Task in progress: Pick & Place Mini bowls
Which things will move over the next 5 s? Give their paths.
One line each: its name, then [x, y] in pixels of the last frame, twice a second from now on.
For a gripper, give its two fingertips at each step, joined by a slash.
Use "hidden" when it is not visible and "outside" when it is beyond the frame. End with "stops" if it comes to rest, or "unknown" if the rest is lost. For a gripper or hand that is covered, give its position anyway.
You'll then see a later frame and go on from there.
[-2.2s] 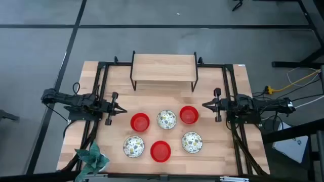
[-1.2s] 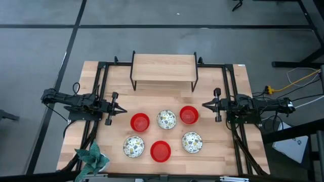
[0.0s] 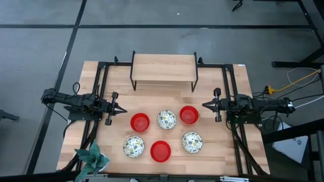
robot's right gripper: [202, 106]/[202, 105] [203, 104]/[203, 103] [217, 93]/[217, 92] [237, 81]/[237, 80] [255, 69]/[255, 68] [273, 57]/[273, 56] [294, 41]/[294, 40] [283, 33]/[283, 32] [266, 34]/[266, 33] [249, 54]/[249, 53] [234, 69]/[234, 68]

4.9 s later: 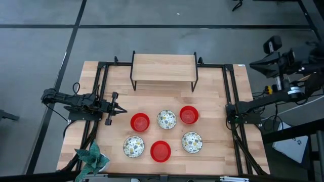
robot's right gripper: [236, 67]/[236, 66] [230, 76]/[230, 75] [230, 78]/[230, 77] [230, 78]/[229, 77] [230, 86]/[229, 84] [231, 88]/[230, 87] [228, 86]/[226, 79] [223, 87]/[221, 75] [220, 92]/[217, 79] [211, 97]/[209, 85] [210, 103]/[206, 92]

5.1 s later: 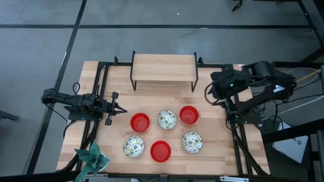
robot's right gripper: [211, 105]/[207, 95] [212, 111]/[208, 102] [206, 112]/[202, 103] [205, 114]/[200, 106] [203, 115]/[197, 108] [200, 116]/[194, 111] [199, 121]/[192, 116] [197, 124]/[190, 118] [195, 125]/[190, 118] [198, 123]/[193, 117] [197, 123]/[192, 116]

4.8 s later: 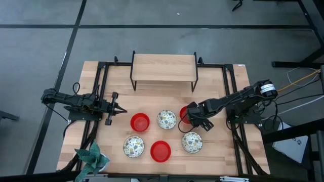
red mini bowl: [189, 115] [189, 115] [189, 115] [189, 115] [189, 113] [187, 111] [182, 106] [178, 94] [182, 80] [184, 72] [181, 65]
robot's right gripper: [198, 123]/[192, 117] [197, 123]/[192, 116] [196, 121]/[193, 118] [196, 121]/[193, 118] [194, 119]/[194, 119] [194, 119]/[194, 119] [187, 114]/[187, 114] [182, 102]/[182, 102] [186, 89]/[186, 89] [189, 79]/[189, 79] [185, 71]/[185, 71]

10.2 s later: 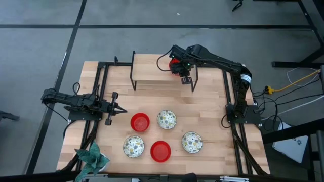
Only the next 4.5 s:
robot's right gripper: [180, 73]/[180, 71] [181, 74]/[180, 69] [181, 76]/[180, 67] [185, 75]/[184, 65] [183, 83]/[180, 73] [180, 100]/[175, 90] [180, 115]/[173, 105] [178, 124]/[170, 115] [174, 130]/[166, 121] [176, 135]/[167, 128]

